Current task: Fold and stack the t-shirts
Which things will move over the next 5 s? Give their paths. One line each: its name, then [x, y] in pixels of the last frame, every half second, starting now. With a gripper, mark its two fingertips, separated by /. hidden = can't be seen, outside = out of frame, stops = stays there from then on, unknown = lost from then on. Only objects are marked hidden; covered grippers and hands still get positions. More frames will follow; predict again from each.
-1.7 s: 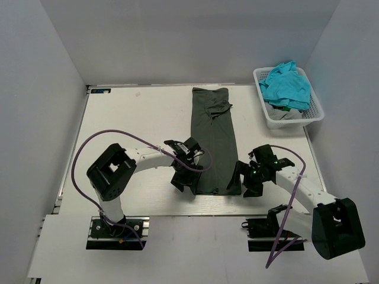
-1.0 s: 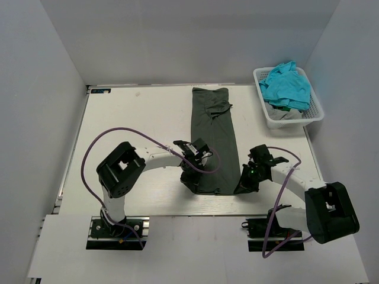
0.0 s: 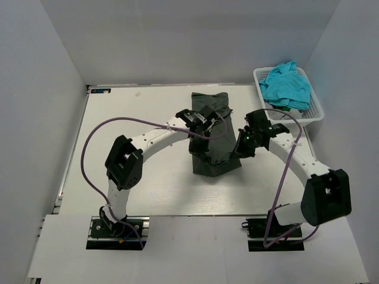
dark green t-shirt: [214, 135] [214, 130] [214, 128] [214, 128] [214, 127] [214, 127] [215, 123] stops
robot's left gripper: [203, 159]/[203, 159] [200, 132]/[200, 132] [196, 128]/[196, 128] [185, 125]/[200, 122] [176, 132]/[192, 128] [167, 153]/[185, 149] [166, 155]/[184, 152] [183, 146]/[200, 145] [184, 153]/[199, 153] [188, 151]/[197, 151] [195, 152]/[195, 152]
robot's right gripper: [231, 156]/[231, 156] [227, 130]/[227, 130] [227, 125]/[227, 125] [223, 117]/[229, 121] [218, 122]/[232, 128] [194, 127]/[205, 131] [195, 119]/[205, 125] [214, 104]/[227, 109] [235, 146]/[251, 152] [232, 150]/[247, 155] [233, 152]/[233, 152]

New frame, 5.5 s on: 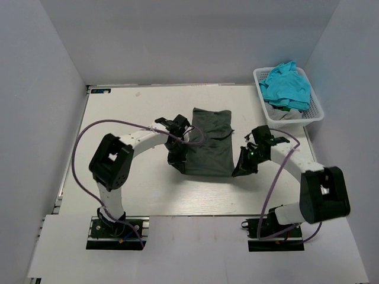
dark green t-shirt: [210, 143] [208, 159] [207, 154] [208, 150] [208, 142] stops
robot's left gripper: [184, 172]/[184, 172] [184, 168]/[184, 168] [188, 143]/[188, 143] [187, 133]/[187, 133] [184, 121]/[199, 116] [190, 111]/[205, 108] [196, 133]/[209, 129] [184, 123]/[200, 121] [157, 137]/[176, 132] [156, 143]/[175, 138] [173, 141]/[190, 138]
robot's right gripper: [233, 175]/[233, 175] [233, 178]/[233, 178] [234, 155]/[234, 155] [233, 141]/[233, 141] [228, 122]/[230, 124] [221, 109]/[232, 117] [215, 131]/[225, 140] [216, 123]/[227, 129] [191, 136]/[200, 138] [193, 150]/[201, 155] [203, 120]/[212, 119]

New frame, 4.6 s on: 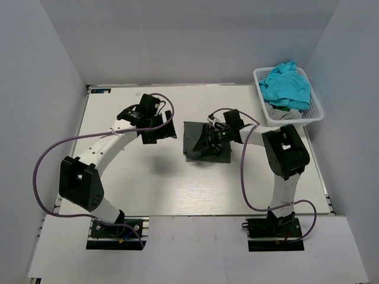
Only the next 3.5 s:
dark green t-shirt: [207, 142] [207, 142] [207, 142] [185, 139] [143, 122] [120, 110] [115, 108] [113, 107]
robot's left gripper: [158, 142]/[176, 137] [175, 142]/[191, 139] [187, 146]/[189, 146] [166, 136]/[166, 136] [122, 113]/[122, 113] [100, 107]/[100, 107] [87, 101]/[100, 99] [91, 102]/[109, 95]
robot's right gripper: [193, 149]/[201, 153] [207, 120]/[217, 119] [224, 128]/[238, 130] [232, 132]/[248, 137] [241, 117]/[258, 123] [242, 108]/[259, 115] [240, 108]/[256, 115] [240, 118]/[255, 124]

